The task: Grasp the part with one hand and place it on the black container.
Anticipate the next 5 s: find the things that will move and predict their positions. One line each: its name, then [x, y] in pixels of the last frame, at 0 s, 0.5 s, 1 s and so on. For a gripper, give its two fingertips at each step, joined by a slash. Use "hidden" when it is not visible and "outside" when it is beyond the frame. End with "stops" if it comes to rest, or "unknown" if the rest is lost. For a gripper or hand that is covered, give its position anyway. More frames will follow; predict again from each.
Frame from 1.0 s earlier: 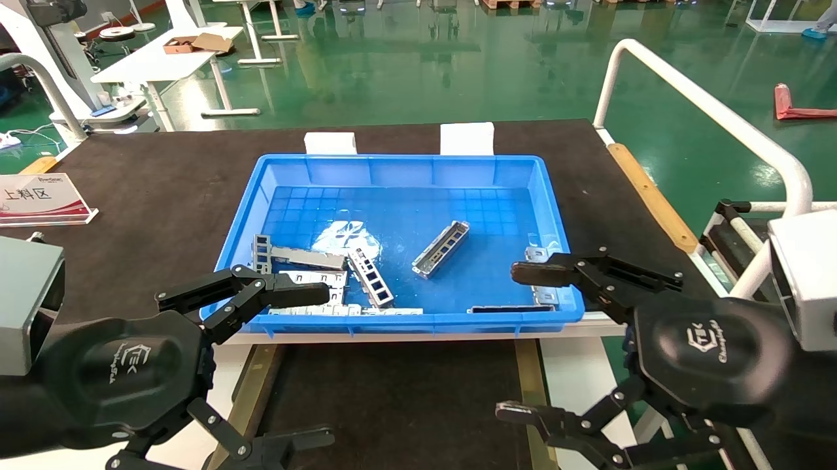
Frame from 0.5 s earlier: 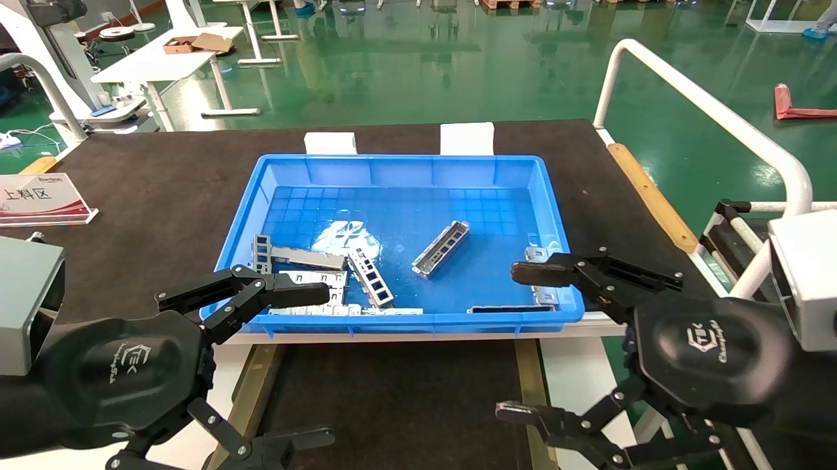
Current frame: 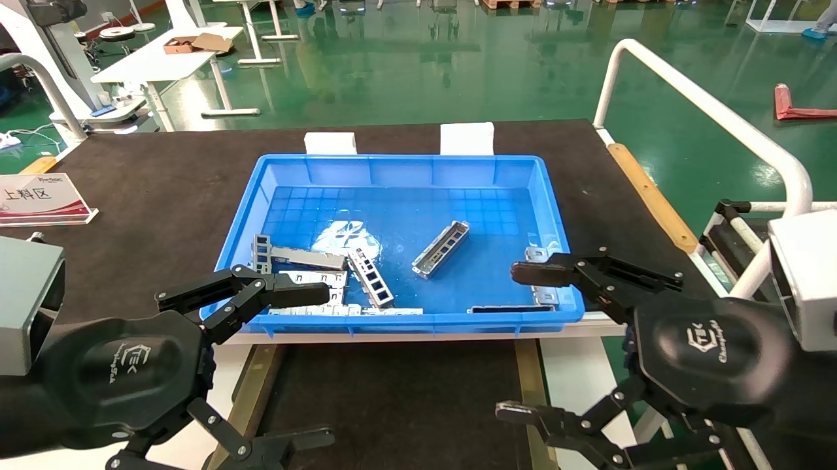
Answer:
slotted metal part: [441, 248] [441, 248] [441, 248] [441, 248] [441, 248] [441, 248] [441, 248] [441, 248] [442, 248] [459, 259] [488, 278]
robot's left gripper: [319, 417]/[317, 304] [319, 417]/[317, 304] [334, 399]/[328, 295] [393, 330]/[374, 254] [451, 265]/[424, 214] [468, 249]/[438, 210] [460, 256]/[429, 222] [450, 262]/[419, 233] [443, 265]/[420, 244] [441, 257]/[430, 247] [475, 231]/[466, 222]
robot's right gripper: [552, 397]/[555, 290] [552, 397]/[555, 290] [552, 397]/[555, 290] [552, 397]/[555, 290] [552, 397]/[555, 290] [552, 397]/[555, 290] [552, 397]/[555, 290] [550, 395]/[553, 291] [540, 379]/[544, 301] [531, 353]/[534, 319] [530, 340]/[531, 332]

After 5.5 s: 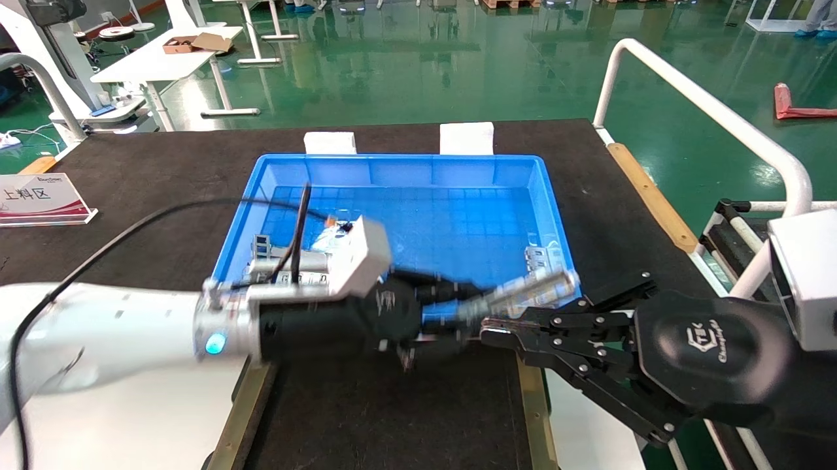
slotted metal part: [517, 296] [497, 445] [454, 440] [431, 408] [418, 389] [413, 387] [413, 390] stops
robot's left gripper: [488, 306]/[481, 291] [475, 441]/[468, 425] [448, 454]/[438, 444] [430, 424]/[420, 421] [420, 400]/[410, 400] [415, 397]/[405, 399] [413, 403]/[402, 404] [425, 405]/[406, 404] [444, 428]/[410, 412] [458, 446]/[422, 404] [447, 445]/[415, 389]
robot's right gripper: [530, 338]/[530, 333] [530, 338]/[530, 333] [530, 338]/[530, 333] [530, 338]/[530, 333] [530, 338]/[530, 333] [530, 338]/[530, 333] [530, 339]/[531, 332] [531, 352]/[533, 321] [539, 377]/[543, 302] [549, 394]/[553, 292] [552, 397]/[555, 290]

